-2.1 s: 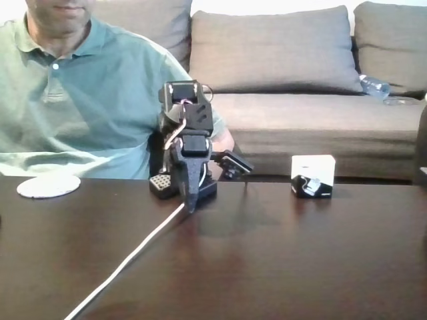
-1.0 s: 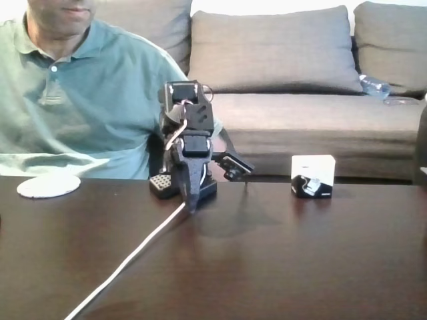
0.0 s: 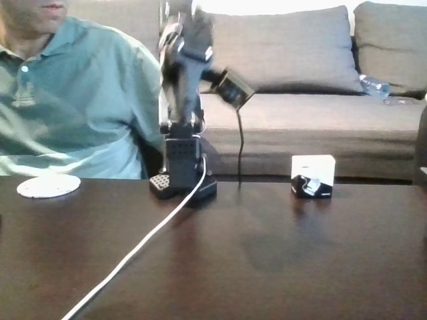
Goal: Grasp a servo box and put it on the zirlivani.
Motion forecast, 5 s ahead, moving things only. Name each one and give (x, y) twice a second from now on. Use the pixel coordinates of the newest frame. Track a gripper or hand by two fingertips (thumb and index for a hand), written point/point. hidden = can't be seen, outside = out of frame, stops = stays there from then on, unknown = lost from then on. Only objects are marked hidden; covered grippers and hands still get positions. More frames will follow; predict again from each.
gripper: (187, 126)/(187, 126) (322, 131)/(322, 131) (279, 153)/(279, 153) (307, 123)/(308, 122) (320, 142)/(320, 141) (302, 149)/(304, 144) (302, 150)/(304, 144) (318, 165)/(319, 158) (319, 168)/(319, 160) (308, 171)/(309, 164) (301, 174)/(302, 167)

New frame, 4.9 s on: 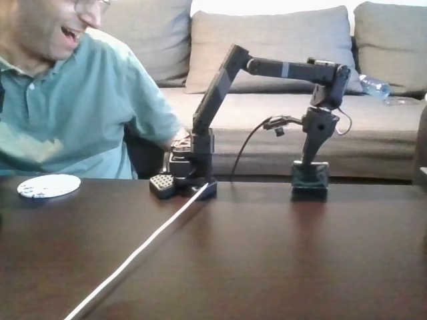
black and white servo box: (310, 179) (309, 183) (311, 183) (324, 173) (279, 139) (199, 117) (73, 136) (55, 147) (49, 168) (44, 179) (48, 182)
gripper: (303, 172)/(303, 166) (297, 189)/(299, 182) (308, 187)/(308, 184) (315, 182)/(316, 182) (325, 127)/(328, 126) (190, 119)/(194, 118) (74, 143)/(72, 143) (75, 152)/(73, 152) (70, 179)/(68, 180) (65, 179)/(55, 181) (70, 176)/(54, 180)

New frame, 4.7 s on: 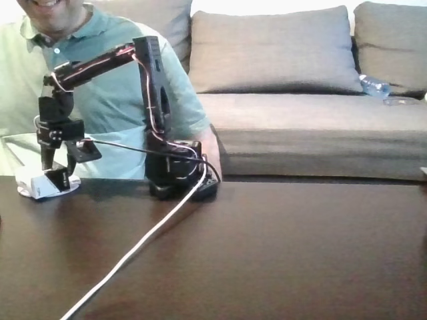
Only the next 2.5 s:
black and white servo box: (43, 181) (52, 182) (58, 180) (59, 178) (57, 177) (54, 176)
hand: outside (64, 149)/(87, 163) (73, 159)/(86, 163) (77, 164)/(90, 164) (75, 164)/(87, 164) (72, 163)/(81, 164)
gripper: (70, 179)/(54, 183) (74, 172)/(59, 177) (78, 177)/(72, 179) (81, 173)/(76, 175) (69, 155)/(57, 160) (49, 132)/(38, 135)

